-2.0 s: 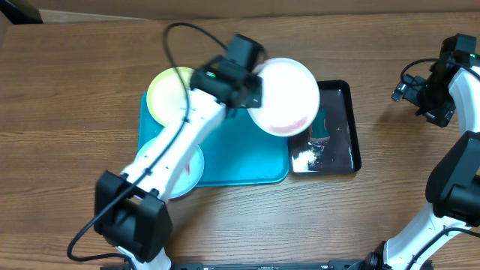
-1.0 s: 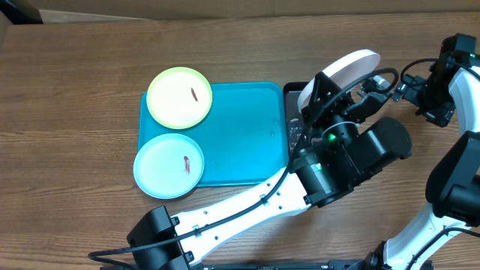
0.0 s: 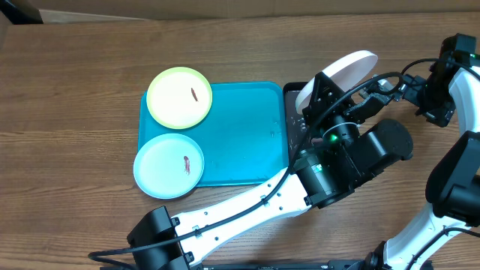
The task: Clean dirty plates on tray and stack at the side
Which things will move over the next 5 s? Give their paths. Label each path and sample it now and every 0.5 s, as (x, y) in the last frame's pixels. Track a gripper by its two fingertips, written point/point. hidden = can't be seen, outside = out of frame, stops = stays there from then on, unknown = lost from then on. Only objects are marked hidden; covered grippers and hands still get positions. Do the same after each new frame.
pale pink plate: (336, 83) (333, 93) (313, 103) (197, 62) (67, 96) (82, 103) (95, 109) (101, 112) stops
robot's left gripper: (319, 74)/(319, 74) (313, 83)/(313, 84) (274, 92)/(274, 92) (159, 80)/(159, 80) (46, 123)/(46, 123) (57, 129)/(57, 129) (73, 133)/(78, 125) (103, 136)/(108, 123) (130, 152)/(142, 142) (137, 162)/(150, 154) (132, 165)/(146, 157)

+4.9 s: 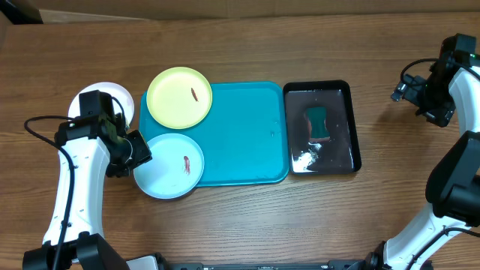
light blue plate: (169, 166) (169, 166) (169, 166) (169, 166) (173, 161) (208, 155) (228, 145) (239, 130) stops
robot's left gripper: (135, 165)/(148, 157) (128, 173)/(142, 164) (130, 176)/(140, 170) (133, 178)/(139, 175) (144, 179)/(144, 179) (175, 174)/(175, 174) (216, 152)/(216, 152) (210, 147)/(211, 147) (206, 150)/(221, 140) (208, 137)/(222, 131) (213, 144)/(219, 141)

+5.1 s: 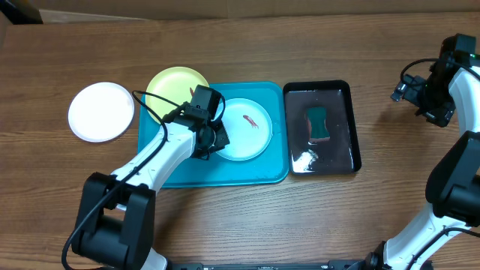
robot's right gripper: (395, 101)/(428, 119) (395, 101)/(428, 119) (395, 94)/(427, 112) (371, 84)/(384, 97) (338, 95)/(363, 101) (323, 104)/(350, 106) (314, 119)/(340, 119) (313, 127)/(329, 127) stops

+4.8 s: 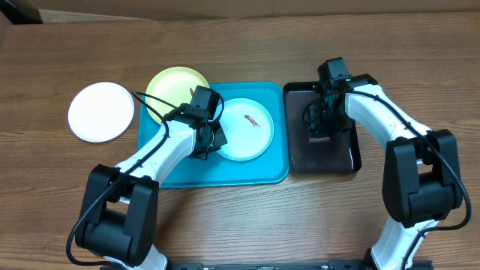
light blue plate: (241, 129) (241, 129) (242, 134) (243, 139) stops
robot's right gripper: (313, 128)/(329, 127) (313, 128)/(329, 128) (313, 129)/(330, 128) (317, 131)/(326, 130) (310, 131)/(333, 130) (311, 125)/(329, 124) (304, 124)/(335, 123) (311, 125)/(327, 124) (305, 130)/(332, 129) (308, 135)/(333, 134) (312, 128)/(325, 128)

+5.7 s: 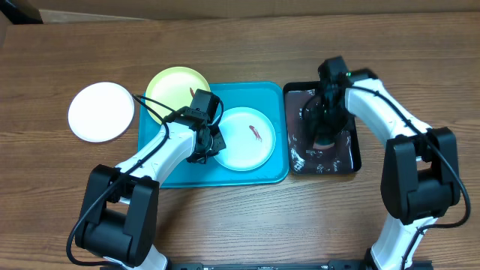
green sponge: (323, 132) (323, 132) (323, 132) (318, 131) (297, 129) (275, 126) (260, 128) (259, 133) (257, 135) (251, 136) (278, 126)
robot's right gripper: (322, 132)/(323, 132) (324, 121)/(324, 121) (321, 129)/(321, 129) (321, 131)/(321, 131) (322, 124)/(323, 124) (274, 111)/(275, 111) (267, 119)/(268, 119) (267, 127)/(267, 127) (261, 131)/(261, 131) (242, 144)/(242, 144) (275, 123)/(275, 123)

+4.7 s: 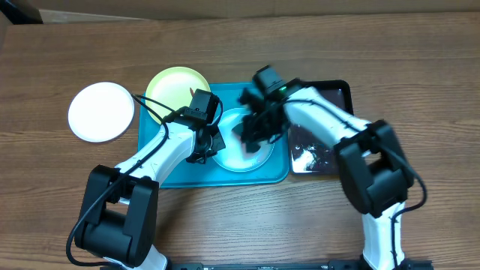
light blue plate: (241, 140) (242, 140) (242, 140) (242, 140) (242, 141) (229, 119) (254, 101) (292, 96) (316, 94) (318, 95) (320, 97)
green sponge: (248, 136) (298, 120) (319, 116) (322, 120) (322, 120) (322, 120) (322, 120) hidden hidden hidden hidden
robot's left gripper: (210, 150)/(210, 150) (209, 150)/(210, 149) (209, 150)/(211, 149) (207, 152)/(213, 150) (211, 152)/(211, 152) (198, 125)/(198, 124) (223, 99)/(223, 99) (264, 90)/(265, 90) (296, 95)/(296, 95) (297, 94)/(298, 94) (296, 91)/(296, 91)
robot's right gripper: (245, 141)/(245, 141) (297, 119)/(297, 119) (317, 116)/(326, 116) (325, 98)/(348, 100) (359, 93)/(393, 105) stops

